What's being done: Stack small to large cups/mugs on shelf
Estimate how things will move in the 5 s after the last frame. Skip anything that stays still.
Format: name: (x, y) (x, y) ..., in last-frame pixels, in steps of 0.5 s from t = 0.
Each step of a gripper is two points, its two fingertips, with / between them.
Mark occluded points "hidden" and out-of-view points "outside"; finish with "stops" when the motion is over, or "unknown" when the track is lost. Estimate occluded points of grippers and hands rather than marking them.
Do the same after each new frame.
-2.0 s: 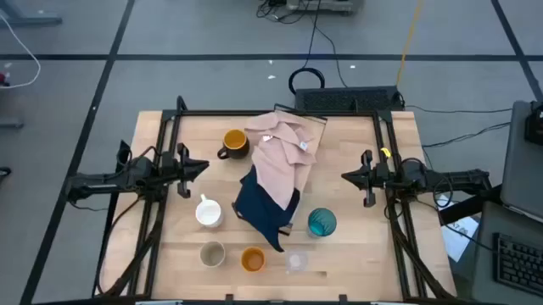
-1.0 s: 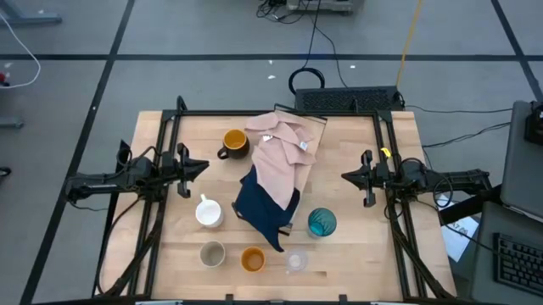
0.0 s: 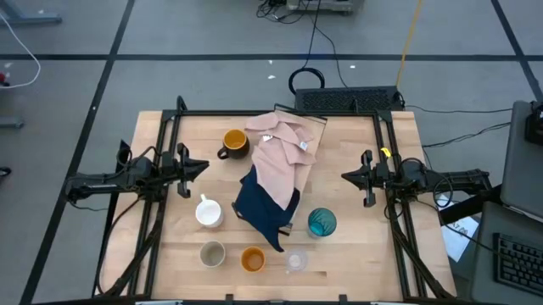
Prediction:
robot's right gripper: (340, 178)/(340, 178) (340, 178)/(340, 178) (341, 177)/(341, 177) (340, 178)/(340, 178) (340, 172)/(340, 172) (344, 167)/(344, 167) (352, 154)/(353, 147) (328, 157)/(330, 148) (335, 138)/(340, 130) (328, 157)/(330, 148) (342, 194)/(337, 184)

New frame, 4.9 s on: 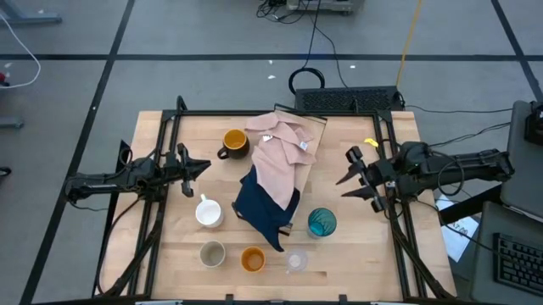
pink cloth: (280, 156) (280, 156) (280, 156) (280, 156) (279, 156) (279, 156) (279, 154) (282, 152) (295, 144) (316, 135) (327, 130)
robot's right gripper: (342, 194)/(337, 184) (316, 174)/(316, 165) (294, 166)/(295, 157) (297, 163)/(298, 154) (294, 165)/(295, 157) (291, 160)/(293, 152) (294, 151)/(294, 151) (298, 143)/(298, 143) (319, 122)/(319, 122) (336, 102)/(336, 102) (349, 86)/(349, 86)

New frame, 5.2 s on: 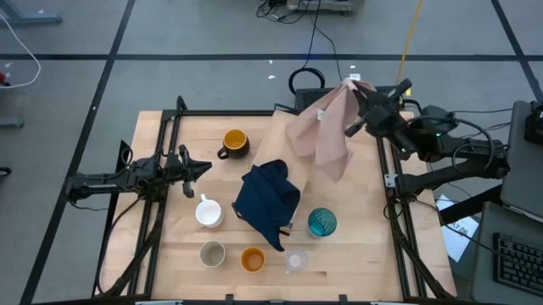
pink cloth: (329, 128) (354, 108) (369, 112) (376, 109) (369, 125) (363, 139) (360, 149) (356, 152) stops
robot's right gripper: (353, 82)/(353, 82) (385, 68)/(385, 68) (404, 61)/(404, 61) (407, 62)/(407, 62) (391, 88)/(391, 88) (384, 109)/(384, 109) (382, 118)/(382, 118) (368, 129)/(368, 129) (359, 131)/(359, 131) (357, 131)/(360, 130) (352, 129)/(364, 124)

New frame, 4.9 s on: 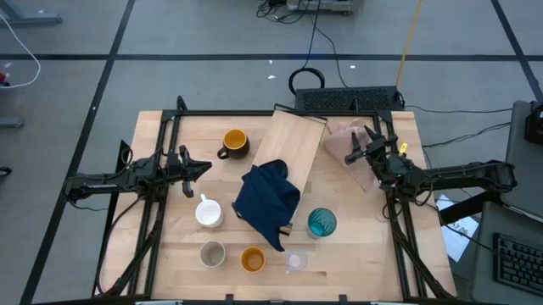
pink cloth: (353, 152) (351, 155) (349, 156) (350, 155) (348, 157) (343, 161) stops
robot's right gripper: (352, 130)/(364, 125) (354, 124)/(367, 117) (359, 123)/(373, 117) (365, 126)/(385, 120) (366, 133)/(382, 128) (364, 139)/(379, 132) (360, 166)/(365, 148) (344, 187)/(348, 164) (324, 188)/(329, 166) (294, 196)/(296, 174) (290, 200)/(292, 180)

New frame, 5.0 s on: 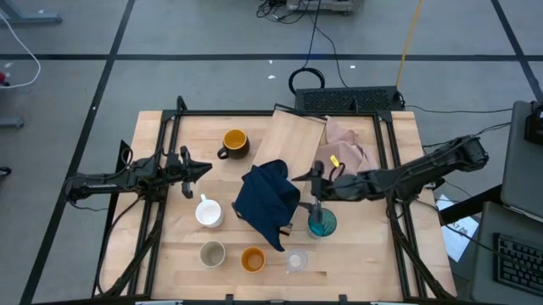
navy blue cloth: (267, 202) (267, 202) (267, 202) (269, 200) (277, 193) (299, 175) (330, 135) (346, 119) (361, 118) (384, 123) (359, 134)
robot's right gripper: (290, 200)/(292, 180) (288, 198)/(289, 179) (286, 195)/(288, 180) (287, 187)/(287, 186) (295, 158)/(295, 158) (336, 105)/(336, 105) (354, 78)/(354, 78) (378, 66)/(378, 66) (407, 52)/(407, 52) (393, 63)/(393, 63) (372, 93)/(372, 93)

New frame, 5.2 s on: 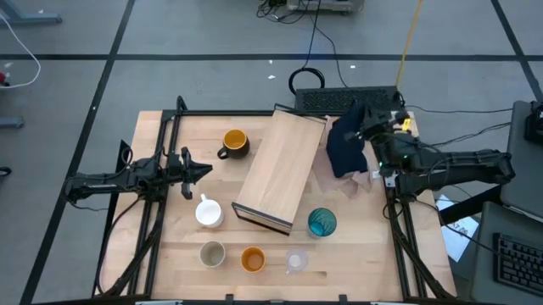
navy blue cloth: (349, 139) (341, 147) stops
robot's right gripper: (367, 104)/(367, 104) (356, 127)/(356, 127) (351, 140)/(351, 140) (355, 139)/(355, 139) (357, 139)/(357, 139) (350, 143)/(360, 138) (352, 154)/(364, 146) (355, 154)/(366, 145) (355, 154)/(366, 146) (351, 174)/(356, 161) (351, 193)/(352, 178)

